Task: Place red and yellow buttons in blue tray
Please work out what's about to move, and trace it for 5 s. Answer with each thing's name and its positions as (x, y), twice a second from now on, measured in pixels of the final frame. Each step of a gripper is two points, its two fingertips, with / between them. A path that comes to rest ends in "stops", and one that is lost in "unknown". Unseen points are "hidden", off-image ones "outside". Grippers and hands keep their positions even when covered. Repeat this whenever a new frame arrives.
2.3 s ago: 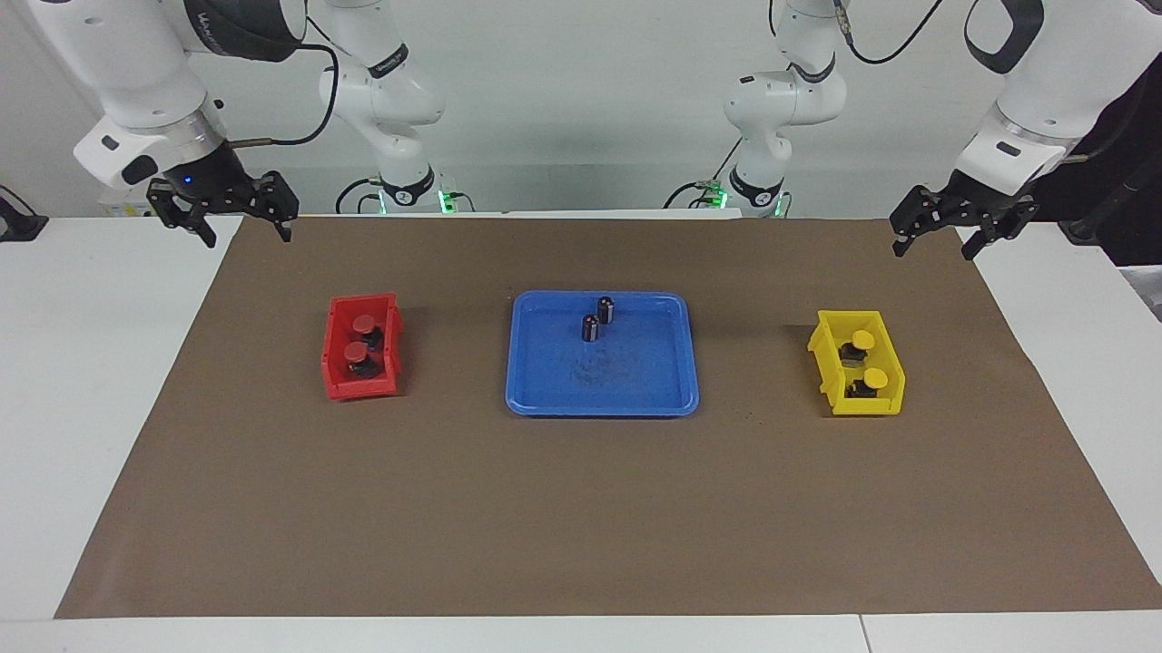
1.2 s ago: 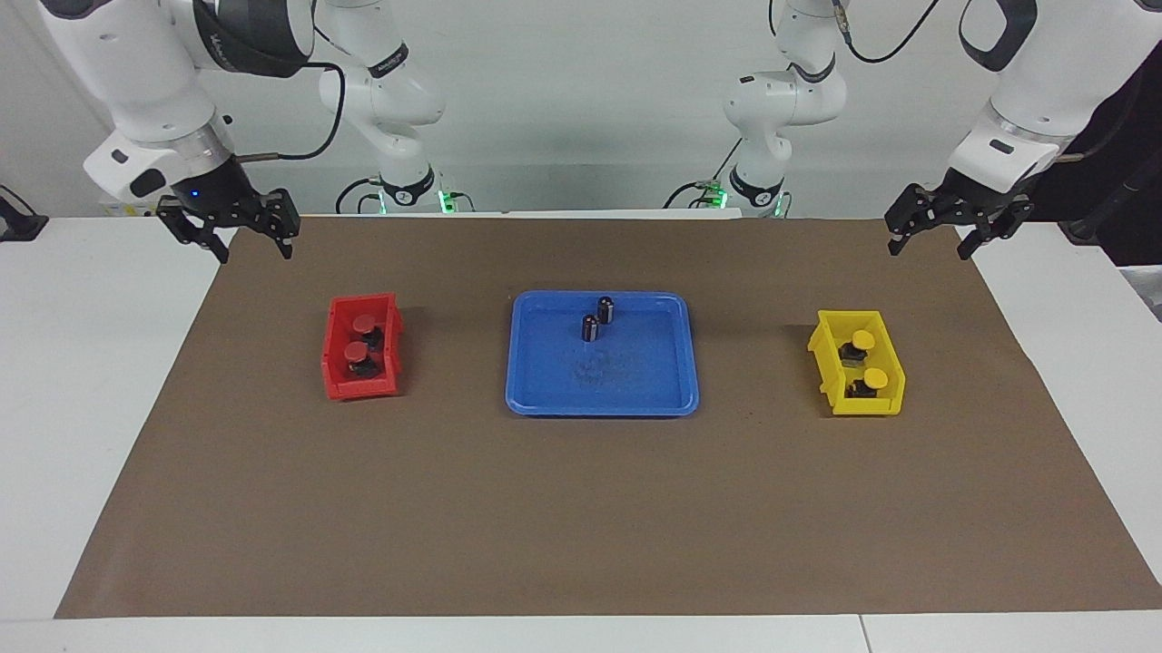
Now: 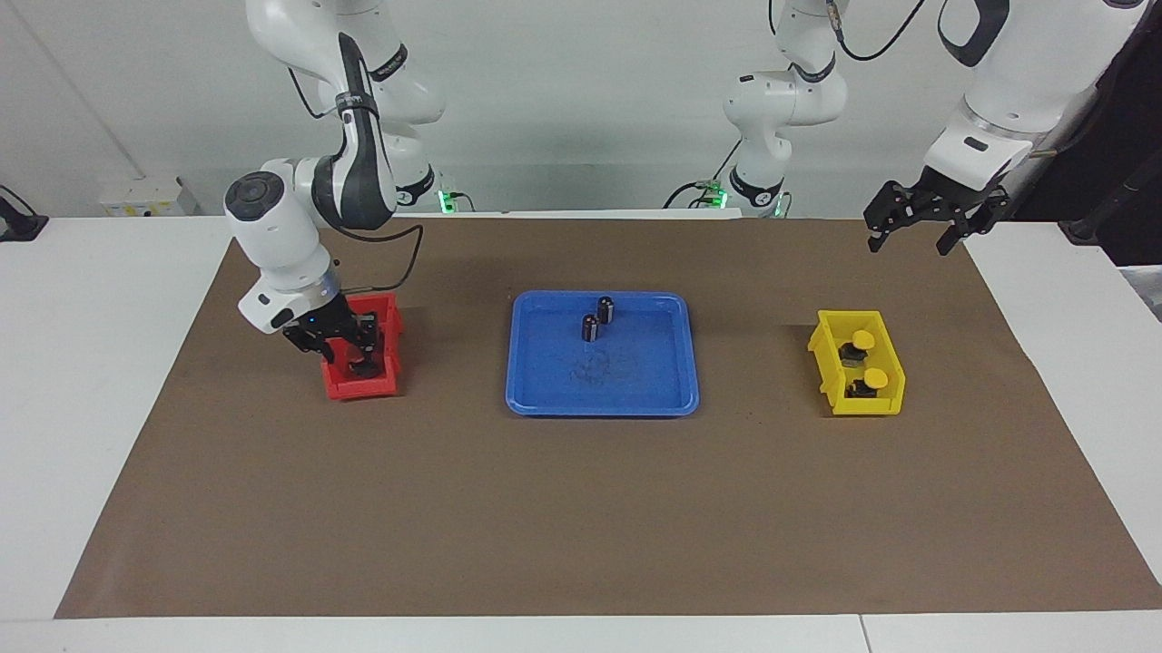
red push button: (360, 359) (360, 359) (358, 358) (376, 341) (453, 344) (541, 352) (586, 357) stops
yellow push button: (868, 383) (868, 383) (868, 383) (868, 383) (868, 383) (868, 383) (868, 383) (868, 383) (847, 371) (794, 345) (655, 353)
robot's left gripper: (878, 247)/(941, 249) (876, 247)/(940, 248) (874, 246)/(937, 247) (874, 247)/(937, 248) (871, 255)/(933, 256) (880, 311)/(936, 309) (882, 374)/(922, 372) (861, 380)/(897, 378) (872, 378)/(894, 376) (785, 339)/(809, 336) (644, 352)/(666, 349)
robot's right gripper: (333, 360)/(367, 358) (339, 360)/(370, 357) (343, 358)/(366, 356) (344, 333)/(371, 330) (533, 333)/(557, 334) (571, 350)/(593, 351) (576, 357)/(598, 358) (555, 356)/(591, 359) (405, 311)/(448, 311) (327, 301)/(367, 295) (335, 327)/(370, 322)

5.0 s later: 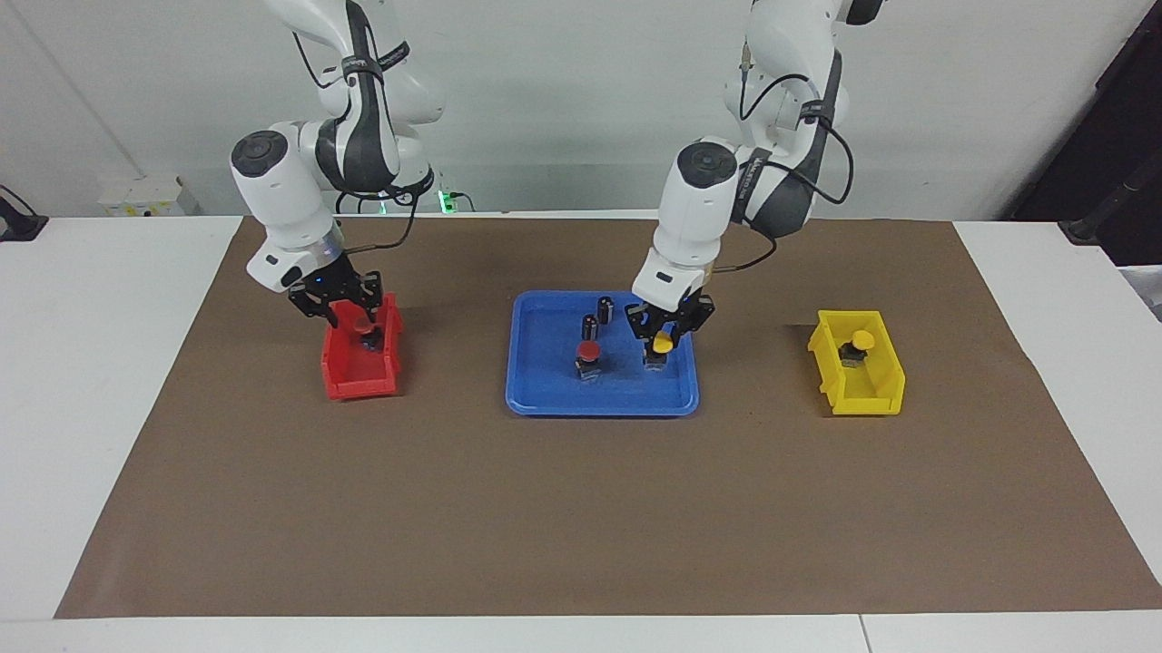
red push button: (367, 332) (367, 332) (366, 332) (364, 331) (413, 326) (497, 335) (530, 356) (539, 359) stops
yellow push button: (657, 352) (635, 360) stops
yellow push button: (857, 346) (857, 346) (857, 346) (857, 346) (857, 346) (857, 346) (857, 346) (857, 346) (859, 342) (744, 348) (681, 365)
robot's left gripper: (649, 351)/(671, 347) (626, 362)/(646, 358) (651, 340)/(701, 326) (810, 349)/(864, 341) (863, 354)/(907, 349) (859, 346)/(897, 343) (850, 345)/(888, 342) (844, 345)/(880, 343) (855, 340)/(877, 339) (712, 333)/(735, 331) (672, 365)/(694, 363)
robot's right gripper: (337, 325)/(373, 320) (339, 333)/(373, 328) (346, 333)/(378, 328) (353, 333)/(374, 330) (368, 314)/(393, 310) (509, 338)/(532, 338) (519, 356)/(540, 356) (524, 356)/(548, 356) (459, 339)/(514, 343) (326, 269)/(391, 274) (232, 232)/(300, 234)

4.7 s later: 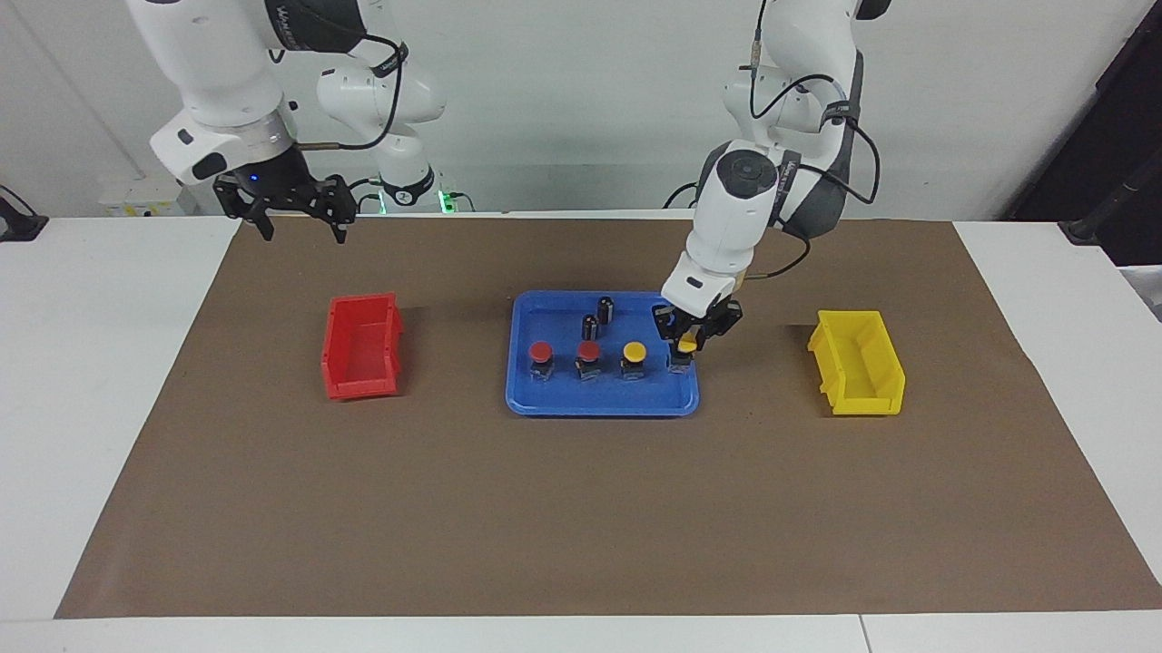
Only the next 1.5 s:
robot's left gripper: (674, 351)/(696, 349) (672, 364)/(693, 361) (665, 363)/(699, 359) (721, 330)/(776, 324)
robot's right gripper: (273, 236)/(341, 240) (216, 232)/(283, 235) stops

